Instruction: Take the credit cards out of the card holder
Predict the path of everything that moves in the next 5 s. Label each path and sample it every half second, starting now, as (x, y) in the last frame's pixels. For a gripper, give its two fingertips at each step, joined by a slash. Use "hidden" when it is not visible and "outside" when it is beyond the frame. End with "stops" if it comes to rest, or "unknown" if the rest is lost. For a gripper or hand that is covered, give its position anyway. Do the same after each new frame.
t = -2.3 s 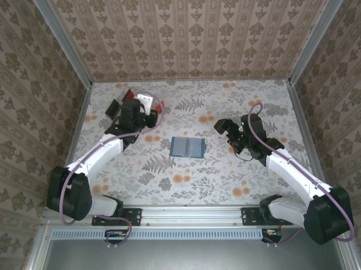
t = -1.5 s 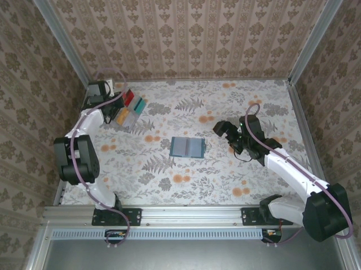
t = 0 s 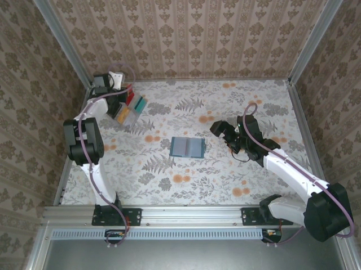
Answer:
robot's left gripper: (126, 92)/(126, 92) (125, 94)/(127, 94) (123, 95)/(128, 96) (108, 91)/(125, 89) (100, 119)/(117, 110) (106, 122)/(122, 112) (127, 126)/(143, 119) (151, 139)/(160, 134) (169, 146)/(175, 144) (176, 150)/(179, 149) (176, 151)/(178, 150)
robot's right gripper: (212, 129)/(225, 141) (210, 130)/(223, 141) (210, 130)/(223, 141) (196, 129)/(212, 136) (175, 144)/(192, 145) (180, 150)/(193, 149) (184, 150)/(193, 150) (187, 149)/(193, 150) (186, 149)/(192, 150) (187, 149)/(192, 150) (196, 147)/(203, 148)

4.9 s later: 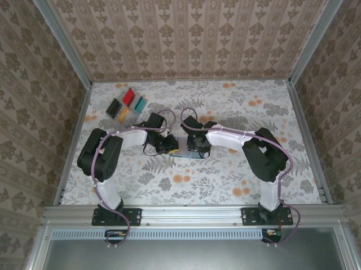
robot's left gripper: (176, 151)/(178, 150) (180, 148)/(183, 147) (189, 149)/(192, 148) (180, 140)/(182, 139) (159, 142)/(165, 139) (170, 146)/(174, 144) (177, 149)/(180, 147) (179, 149)/(182, 148) (184, 148)/(186, 146) (191, 149)/(195, 147) (194, 149)/(200, 146)
robot's right gripper: (193, 148)/(199, 149) (201, 142)/(212, 144) (202, 140)/(212, 143) (194, 144)/(201, 146) (183, 147)/(193, 149) (187, 148)/(193, 149) (189, 148)/(193, 149) (189, 147)/(193, 149) (192, 142)/(198, 144) (201, 140)/(208, 143) (205, 137)/(215, 142)

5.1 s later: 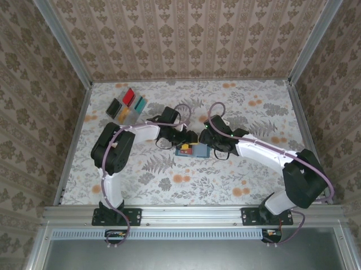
red credit card with black stripe: (187, 146) (187, 146) (188, 146) (188, 146) (188, 146) (188, 146) (188, 146) (188, 145) (189, 145) (193, 144) (197, 144)
robot's left gripper: (191, 147)/(198, 144) (171, 145)/(179, 140) (174, 146)/(178, 143) (179, 149)/(183, 147) (180, 149)/(185, 147) (181, 150)/(185, 148) (180, 150)/(185, 148) (182, 149)/(186, 148) (184, 148)/(186, 147) (191, 145)/(196, 143) (196, 145)/(202, 142)
robot's right gripper: (203, 138)/(214, 142) (186, 144)/(197, 145) (190, 148)/(197, 149) (191, 148)/(196, 149) (192, 148)/(196, 149) (193, 148)/(196, 149) (194, 148)/(195, 148) (194, 148)/(195, 148) (192, 147)/(196, 148) (200, 140)/(208, 142) (207, 142)/(215, 144)

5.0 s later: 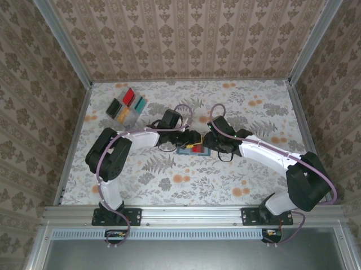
red credit card with black stripe: (197, 144) (197, 144) (197, 145) (196, 144) (193, 142) (184, 134) (177, 130) (172, 114) (169, 98) hidden (128, 93)
robot's left gripper: (196, 145)/(202, 142) (189, 149)/(194, 147) (191, 148)/(195, 146) (193, 148)/(195, 147) (189, 144)/(189, 144) (181, 137)/(181, 137) (175, 137)/(175, 137) (168, 118)/(169, 118) (149, 99)/(149, 99) (127, 96)/(127, 96) (124, 96)/(124, 96)
robot's right gripper: (207, 142)/(215, 144) (201, 146)/(205, 147) (200, 147)/(205, 148) (201, 147)/(205, 148) (202, 146)/(207, 147) (201, 135)/(209, 138) (197, 131)/(209, 136) (195, 127)/(208, 132) (197, 129)/(212, 134) (197, 132)/(213, 137) (195, 132)/(211, 137)

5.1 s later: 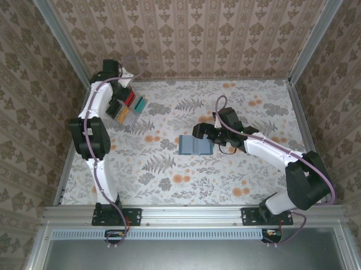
robot's left gripper: (124, 96)/(124, 96) (125, 99)/(125, 100) (121, 99)/(125, 101) (123, 96)/(128, 97) (126, 97)/(132, 98) (126, 99)/(131, 100) (127, 102)/(128, 102) (126, 101)/(126, 101) (126, 100)/(126, 100) (125, 100)/(125, 100) (122, 98)/(128, 99)

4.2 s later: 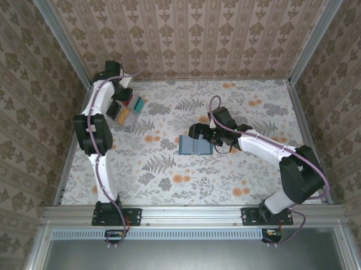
robot's left gripper: (126, 99)/(126, 99) (124, 101)/(126, 102) (120, 94)/(129, 95) (126, 104)/(138, 101) (153, 127)/(160, 124) (177, 143)/(181, 141) (181, 148)/(183, 147) (183, 146)/(183, 146) (183, 144)/(183, 144) (191, 143)/(193, 142) (195, 143)/(198, 142)
robot's right gripper: (191, 134)/(207, 139) (191, 134)/(207, 139) (189, 135)/(205, 139) (185, 142)/(198, 142) (193, 149)/(201, 149) (195, 149)/(201, 149) (195, 148)/(201, 149) (195, 149)/(201, 149) (191, 139)/(201, 140) (200, 140)/(208, 144) (202, 139)/(210, 143)

